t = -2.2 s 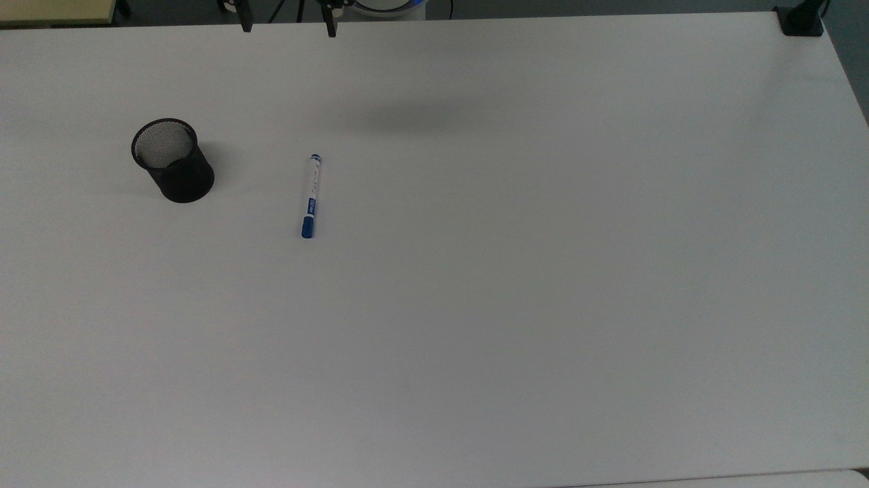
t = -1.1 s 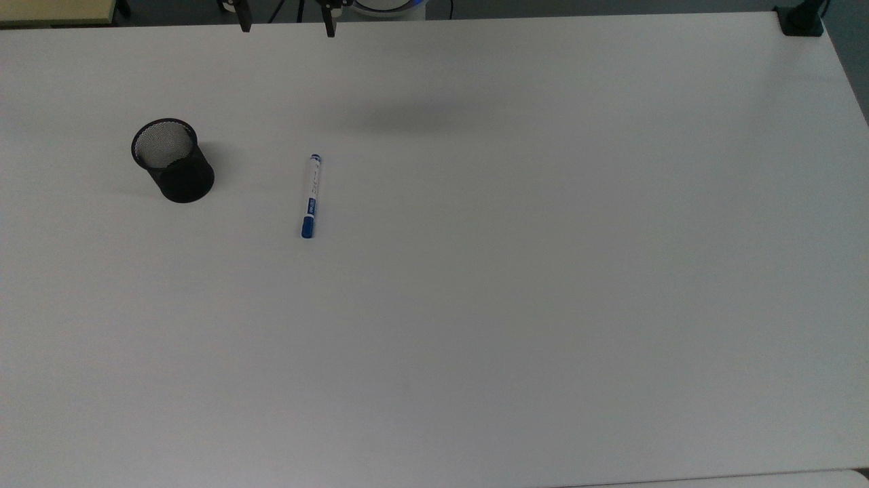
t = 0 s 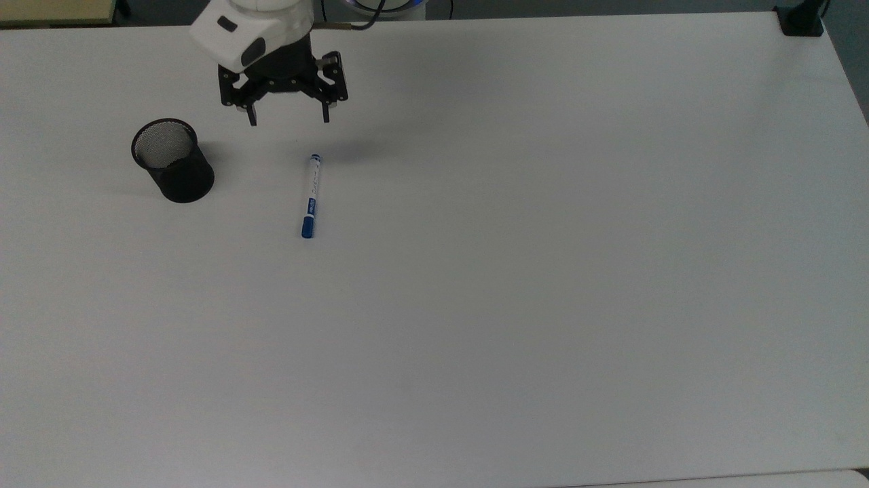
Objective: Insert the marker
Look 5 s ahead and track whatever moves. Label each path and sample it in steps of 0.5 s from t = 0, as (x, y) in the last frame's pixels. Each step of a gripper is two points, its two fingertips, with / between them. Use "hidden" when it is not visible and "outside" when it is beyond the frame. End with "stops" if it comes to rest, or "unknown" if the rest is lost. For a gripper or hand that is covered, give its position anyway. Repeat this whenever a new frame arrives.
blue and white marker: (311, 197) (311, 197) (311, 197) (307, 198) (244, 163) (164, 116) (117, 81) stops
gripper: (256, 124)/(322, 121) (270, 190)/(327, 192) (284, 220)/(316, 224) (295, 228)/(310, 229) (270, 222)/(281, 223) (151, 125)/(165, 127) (103, 92)/(117, 93) stops

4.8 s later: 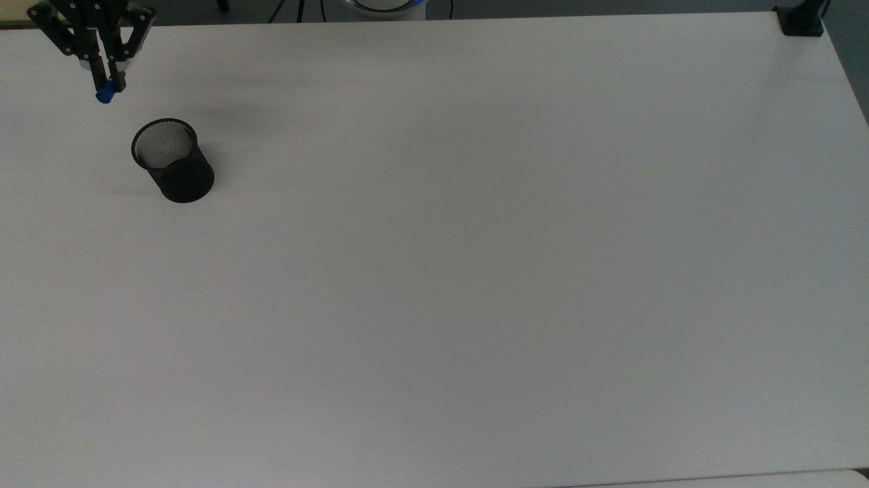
blue and white marker: (117, 80) (117, 80) (118, 82) (123, 92) (125, 117) (135, 144) (155, 155) (159, 159) (166, 162) (179, 165) (179, 165)
gripper: (104, 92)/(118, 93) (104, 92)/(118, 93) (105, 93)/(118, 94) (115, 104)/(128, 104) (109, 130)/(123, 130) (119, 160)/(132, 161) (142, 167)/(155, 169) (147, 176)/(159, 178) (124, 168)/(155, 174) (100, 138)/(160, 143) (104, 52)/(167, 41)

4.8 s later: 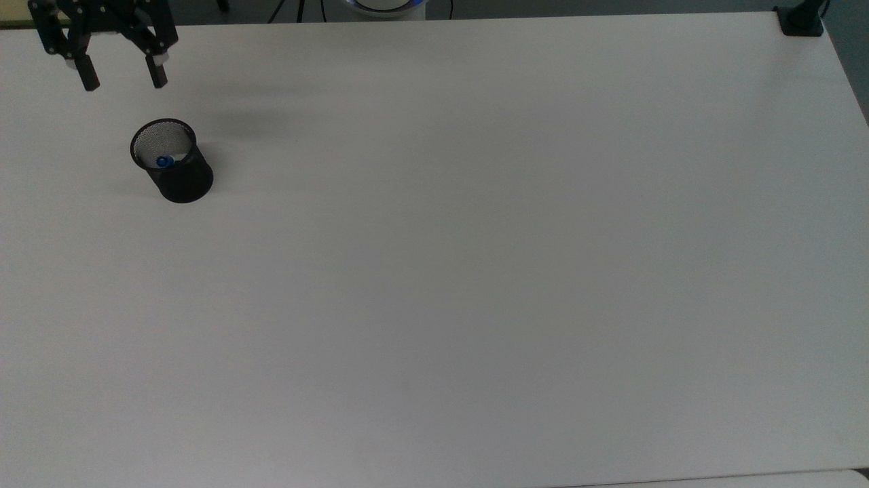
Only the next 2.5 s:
gripper: (96, 89)/(160, 86) (118, 8)/outside outside (226, 2)/(304, 11) (228, 29)/(305, 39) (240, 33)/(317, 39)

